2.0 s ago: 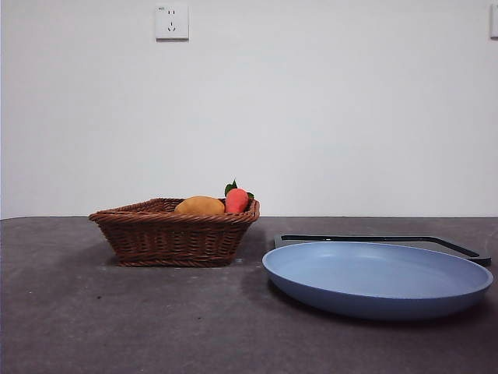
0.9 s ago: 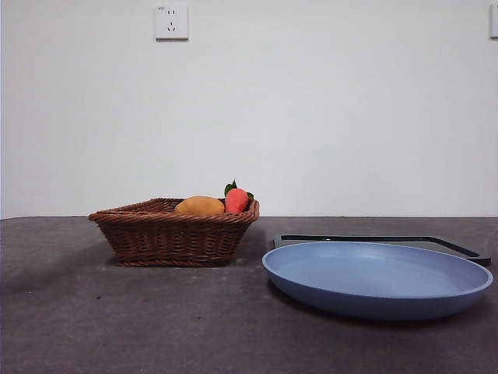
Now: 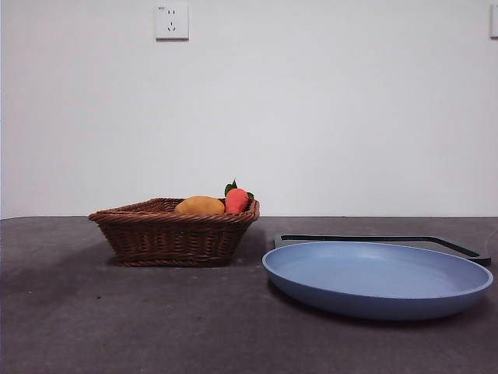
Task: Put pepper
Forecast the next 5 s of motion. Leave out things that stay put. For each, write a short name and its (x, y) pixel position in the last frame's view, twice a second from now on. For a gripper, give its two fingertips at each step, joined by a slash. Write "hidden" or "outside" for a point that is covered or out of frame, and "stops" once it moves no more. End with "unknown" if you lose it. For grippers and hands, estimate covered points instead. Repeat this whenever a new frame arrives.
blue plate: (377, 279) (377, 279) (377, 279) (376, 280) (377, 250) (396, 137) (423, 75) (424, 76) (424, 77) (422, 83) (401, 141)
left gripper: outside outside outside outside outside (107, 105)/(150, 88) (169, 190)/(209, 189) (172, 233)/(207, 233) (162, 245)/(198, 245) (167, 233)/(186, 234) (201, 114)/(228, 120)
right gripper: outside (488, 85)/(496, 100) (445, 212)/(490, 231) (446, 262)/(468, 271) (449, 244)/(460, 250) (472, 126)/(482, 135) outside outside outside outside (472, 143)/(481, 152)

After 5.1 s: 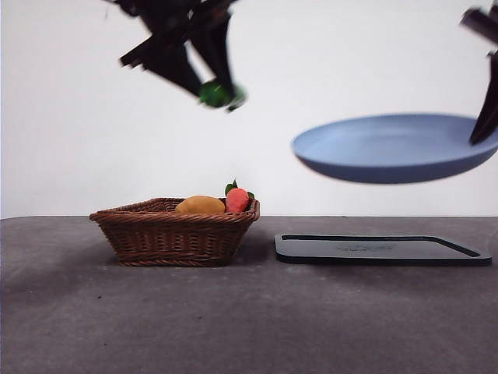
blue plate: (398, 148) (352, 177) (348, 177) (352, 180) (366, 187) (371, 220) (371, 232) (374, 238) stops
green pepper: (222, 94) (321, 110) (334, 159) (340, 168) (355, 180) (363, 216) (364, 228) (366, 233) stops
left gripper: (205, 100)/(233, 106) (301, 118)/(333, 125) (314, 169)/(346, 173) (310, 167)/(347, 171) outside outside outside outside outside outside outside
right gripper: (472, 143)/(481, 152) (425, 176)/(434, 182) (426, 175)/(436, 182) (433, 176)/(443, 185) (441, 184)/(450, 192) (435, 218)/(440, 226) (433, 231)/(440, 238) (442, 213)/(461, 222) (460, 125)/(488, 136) (478, 3)/(496, 12) outside

